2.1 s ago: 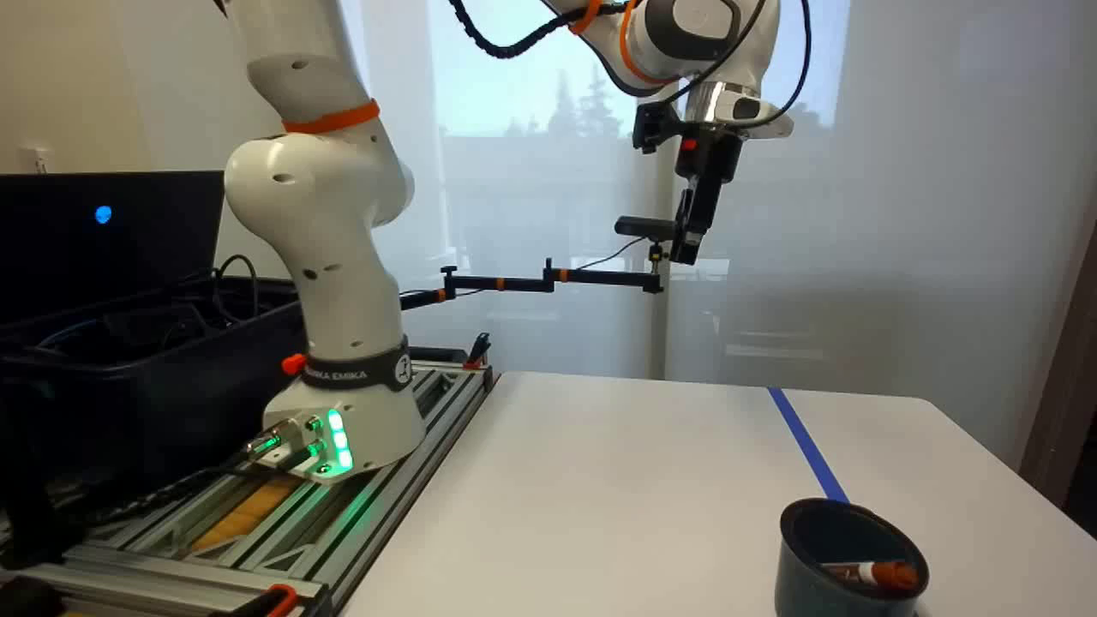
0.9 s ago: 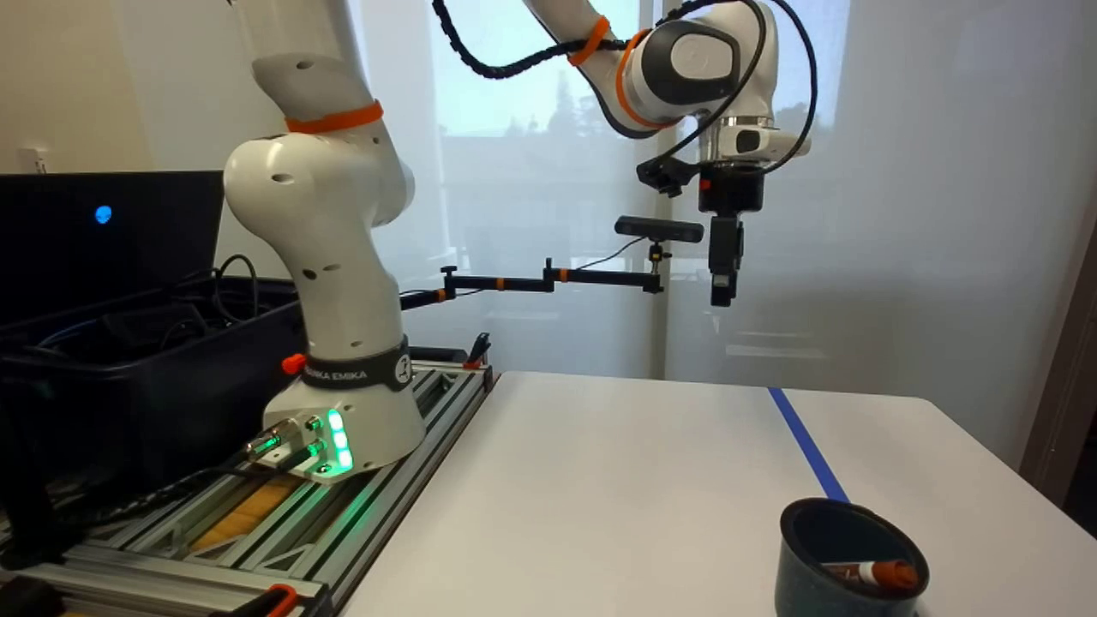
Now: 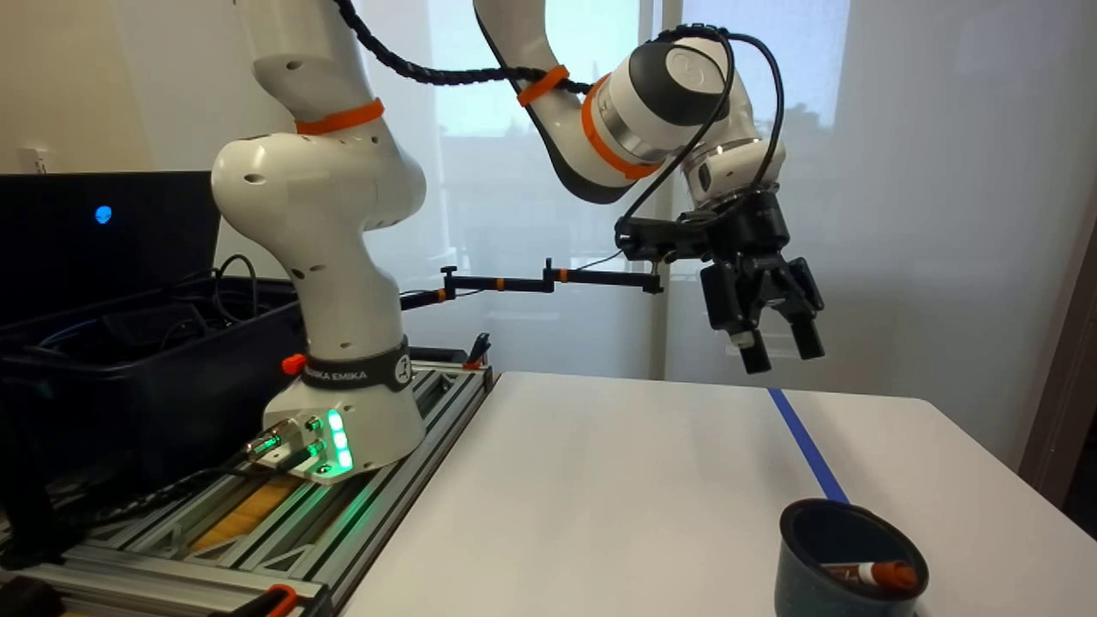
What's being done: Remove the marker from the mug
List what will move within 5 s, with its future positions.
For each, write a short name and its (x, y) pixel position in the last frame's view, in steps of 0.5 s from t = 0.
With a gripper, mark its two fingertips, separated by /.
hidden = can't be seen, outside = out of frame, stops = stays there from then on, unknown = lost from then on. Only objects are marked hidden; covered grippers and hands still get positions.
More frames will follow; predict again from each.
gripper: (765, 372)/(813, 358) (757, 407)/(844, 385) (746, 451)/(840, 426) (774, 475)/(864, 444) (783, 531)/(869, 496) (816, 545)/(895, 504) (831, 540)/(901, 499) (840, 560)/(906, 518) (866, 587)/(920, 549) (889, 599)/(932, 568) (899, 587)/(932, 562)

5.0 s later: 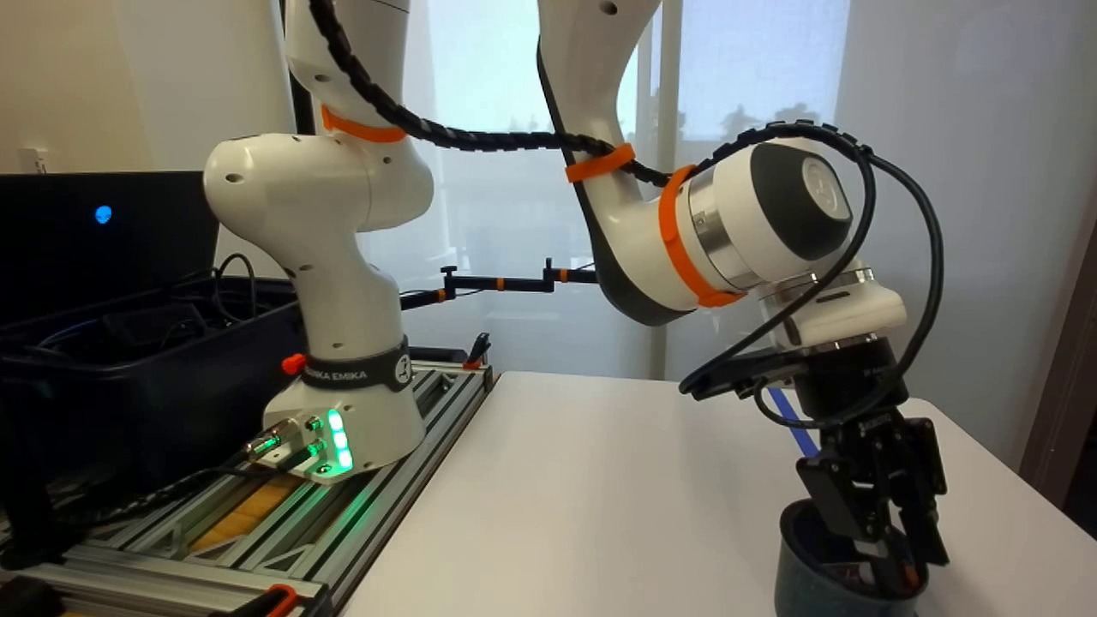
brown Expo marker: (869, 572) (873, 566) (879, 543) (894, 475) (871, 417) (818, 417) (772, 450) (746, 468) (729, 488) (711, 512) (686, 536)
gripper: (899, 587)/(932, 562) (912, 577)/(924, 567) (925, 555)/(936, 546) (949, 466)/(959, 458) (927, 383)/(935, 377) (848, 401)/(855, 395) (803, 449)/(810, 443) (779, 477)/(787, 472) (768, 492)/(777, 484) (768, 469)/(794, 447) (795, 406)/(803, 381)

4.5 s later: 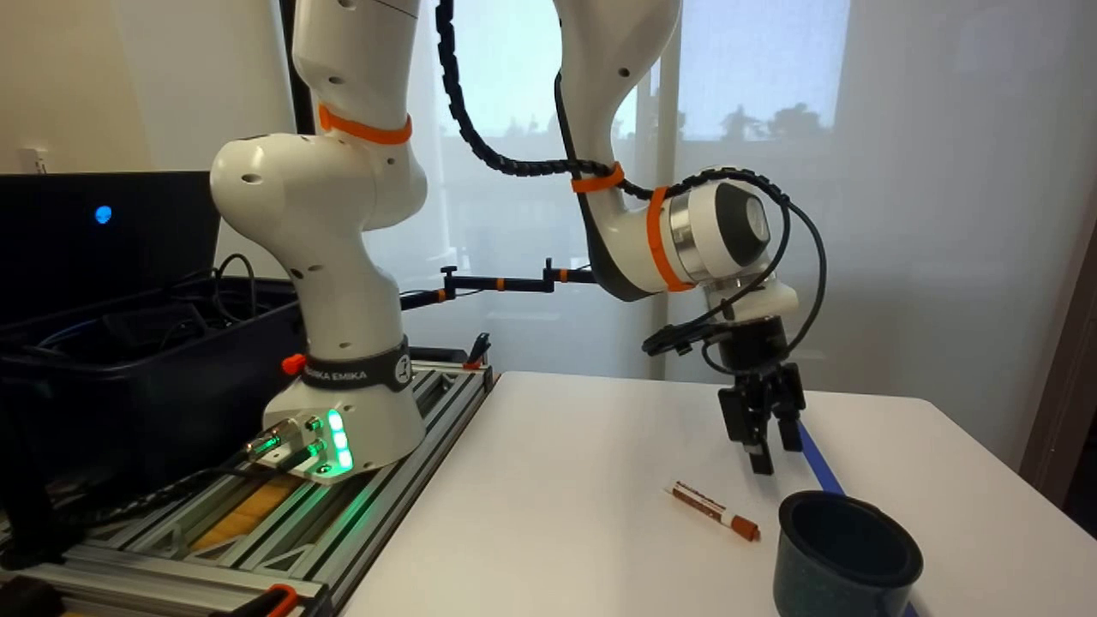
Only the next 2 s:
brown Expo marker: (713, 511) (688, 535) (663, 558) (641, 577) (631, 584)
gripper: (766, 473)/(792, 451) (794, 409)/(804, 384) (793, 386)/(781, 366) (785, 298)/(775, 301) (778, 298)/(769, 301)

